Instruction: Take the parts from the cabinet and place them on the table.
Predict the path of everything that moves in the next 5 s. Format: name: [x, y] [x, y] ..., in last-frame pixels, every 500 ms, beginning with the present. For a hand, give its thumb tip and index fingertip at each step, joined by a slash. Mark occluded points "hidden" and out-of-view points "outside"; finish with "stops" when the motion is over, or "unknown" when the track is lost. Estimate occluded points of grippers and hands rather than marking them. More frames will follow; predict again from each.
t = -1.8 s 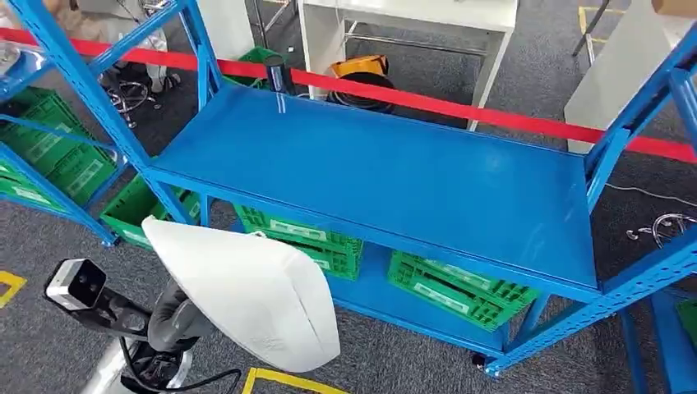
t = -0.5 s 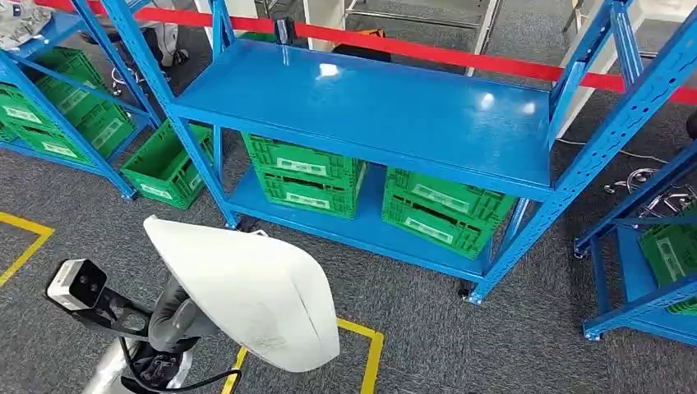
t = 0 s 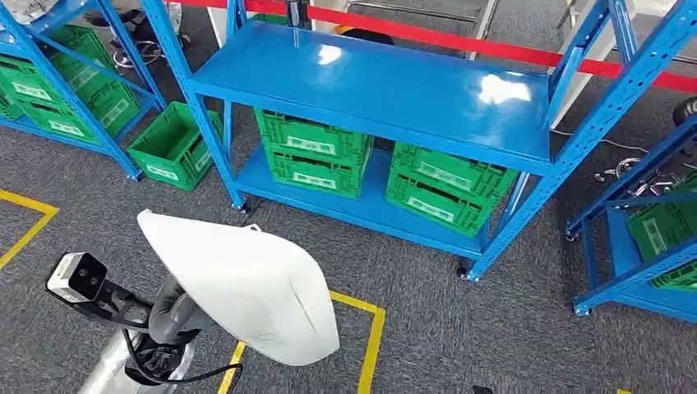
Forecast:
white side mirror cover: [251, 284] [249, 292] [247, 293] stops
left robot hand: [233, 290]/[221, 256] [232, 297]/[220, 263] [230, 299]/[218, 265] stops

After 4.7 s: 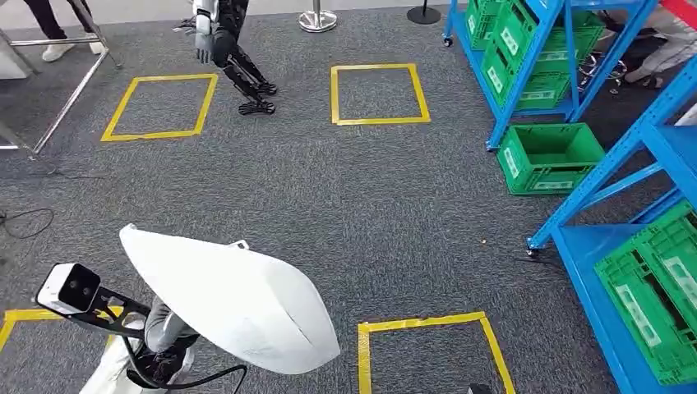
white side mirror cover: [240, 297] [244, 296] [248, 295] [246, 292] [245, 288] [246, 283] [248, 286] [251, 287] stops
left robot hand: [225, 303]/[213, 269] [229, 301]/[217, 268] [233, 300]/[221, 267] [231, 297]/[220, 263] [231, 294]/[219, 260] [232, 291]/[220, 257] [234, 293]/[222, 259] [237, 293]/[225, 260] stops

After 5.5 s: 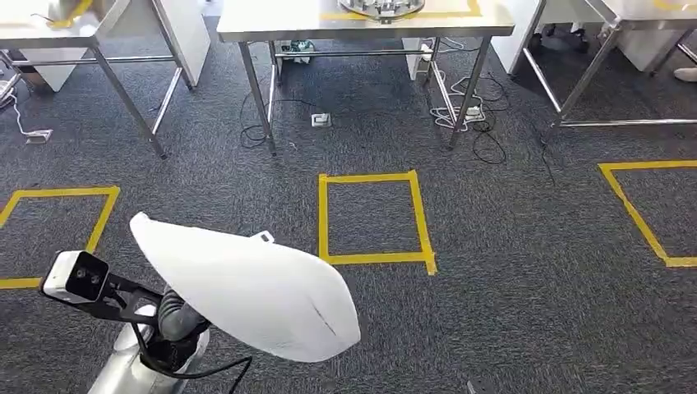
white side mirror cover: [255, 288] [248, 291] [246, 291] [247, 292] [246, 293] [244, 293] [244, 294] [245, 295] [245, 297] [245, 301] [244, 302]
left robot hand: [240, 295]/[228, 261] [233, 298]/[221, 264] [232, 297]/[220, 264] [233, 299]/[221, 265] [232, 299]/[220, 266] [230, 299]/[218, 266] [229, 301]/[217, 267] [231, 302]/[219, 268] [231, 303]/[219, 269] stops

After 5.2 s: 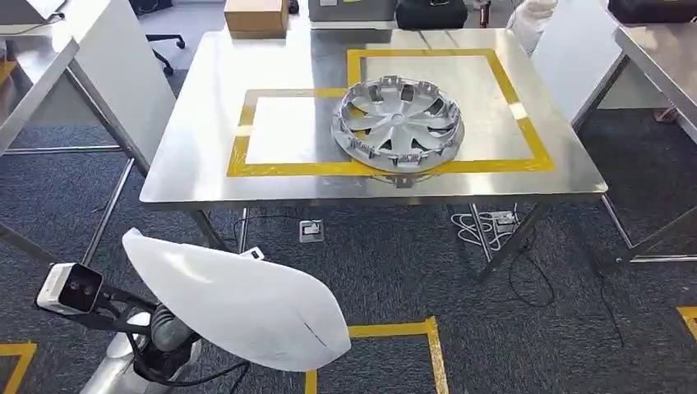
white side mirror cover: [243, 303] [241, 302] [241, 301] [240, 303] [244, 306] [250, 289] [253, 260] [243, 243] [191, 223] [131, 213] [177, 207]
left robot hand: [229, 308]/[217, 274] [227, 307]/[215, 274] [227, 307]/[215, 273] [226, 308]/[214, 274] [228, 307]/[216, 274] [227, 297]/[219, 267] [223, 282]/[219, 254] [209, 271]/[208, 246] [183, 241]/[175, 226] [160, 214]/[148, 198] [201, 211]/[195, 193]

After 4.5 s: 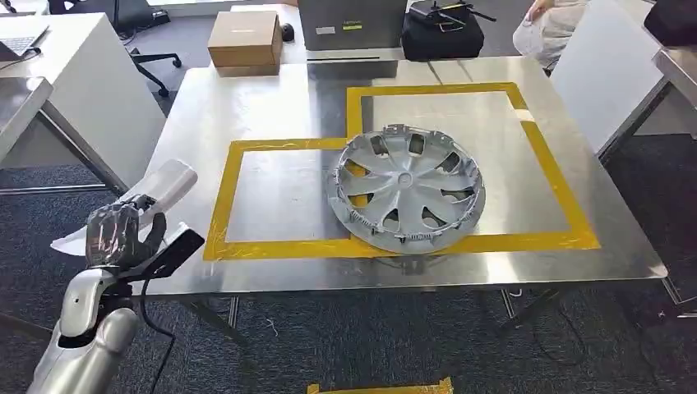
white side mirror cover: [131, 213] [177, 207] [223, 201] [266, 200] [302, 212] [323, 223] [309, 223] [307, 222] [313, 219] [321, 208] [311, 186]
left robot hand: [160, 214]/[148, 198] [201, 211]/[195, 193] [243, 208]/[243, 188] [281, 210]/[284, 192] [315, 230]/[321, 210] [322, 246]/[351, 198] [320, 238]/[349, 193] [301, 208]/[315, 171] [270, 179]/[264, 152] [237, 215]/[229, 189] [225, 237]/[221, 213]

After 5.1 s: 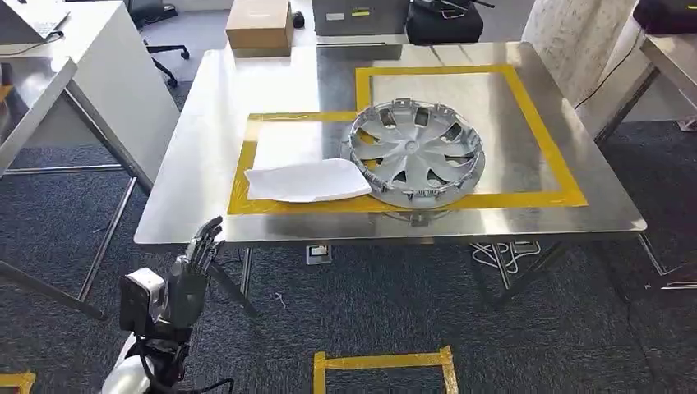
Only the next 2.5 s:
white side mirror cover: [308, 181] [329, 156] [319, 132] [324, 112] [317, 87] [337, 69]
left robot hand: [223, 241]/[221, 218] [211, 298]/[210, 272] [206, 356]/[203, 335] [199, 381]/[198, 357] outside outside

